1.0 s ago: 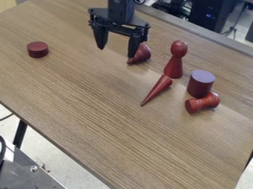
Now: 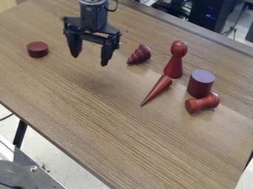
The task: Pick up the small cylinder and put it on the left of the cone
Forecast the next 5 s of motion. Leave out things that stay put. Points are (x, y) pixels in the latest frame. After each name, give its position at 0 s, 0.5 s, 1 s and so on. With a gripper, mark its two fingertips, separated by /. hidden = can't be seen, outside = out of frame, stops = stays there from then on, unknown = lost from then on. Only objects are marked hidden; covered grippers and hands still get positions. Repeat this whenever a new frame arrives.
short dark red cylinder: (38, 49) (38, 49) (38, 49) (37, 49) (36, 49) (35, 49) (33, 50) (38, 53) (69, 61) (100, 69) (127, 70)
black robot gripper: (75, 58)/(104, 66) (59, 48)/(86, 54) (43, 40)/(67, 45) (27, 40)/(51, 44) (26, 43)/(48, 46) (25, 47)/(46, 49) (23, 48)/(44, 51) (27, 51)/(48, 54) (60, 58)/(79, 63) (92, 65)/(111, 72) (120, 65)/(138, 73)

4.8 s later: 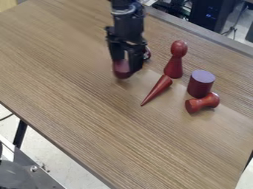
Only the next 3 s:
short dark red cylinder: (123, 69) (134, 70) (136, 77) stops
black robot gripper: (116, 64)/(134, 73) (126, 66)/(143, 75) (126, 71)/(146, 81) (113, 58)/(137, 69) (97, 50)/(123, 60) (79, 49)/(107, 59) (79, 49)/(107, 59)

